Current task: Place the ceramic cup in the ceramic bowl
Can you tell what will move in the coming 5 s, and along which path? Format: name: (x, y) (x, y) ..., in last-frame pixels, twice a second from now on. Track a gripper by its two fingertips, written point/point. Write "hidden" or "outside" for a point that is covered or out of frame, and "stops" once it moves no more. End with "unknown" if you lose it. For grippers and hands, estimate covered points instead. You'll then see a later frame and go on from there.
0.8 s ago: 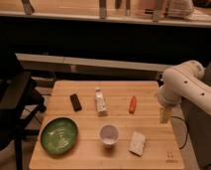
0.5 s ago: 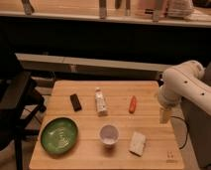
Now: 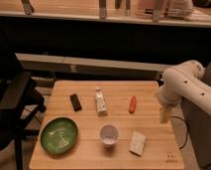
robot's right gripper: (163, 122)/(157, 98) (163, 122)/(157, 98) (163, 122)/(157, 98) (163, 122)/(156, 98) (155, 124)/(147, 100) (150, 124)/(141, 100) (146, 123)/(134, 100) (140, 123)/(125, 102) (134, 124)/(118, 104) (130, 125)/(112, 107) (128, 126)/(109, 109)

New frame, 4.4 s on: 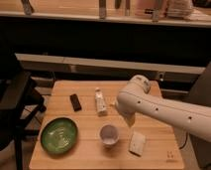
white ceramic cup: (109, 136) (109, 136) (109, 137) (109, 137) (109, 138) (109, 138) (110, 139) (110, 139) stops
robot's right gripper: (130, 125)/(112, 106) (128, 126)/(109, 109) (127, 126)/(108, 111) (127, 127)/(106, 113) (127, 128)/(106, 116) (129, 130)/(107, 120) (130, 133)/(108, 124) (131, 136)/(109, 127) (131, 137)/(109, 129) (132, 137)/(110, 129) (132, 140)/(110, 131)

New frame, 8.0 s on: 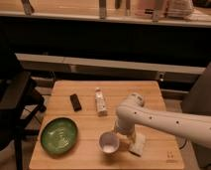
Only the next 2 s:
robot's right gripper: (133, 142)/(110, 134) (133, 143)/(110, 135) (133, 143)/(110, 136) (133, 142)/(109, 134) (133, 136)/(107, 130)

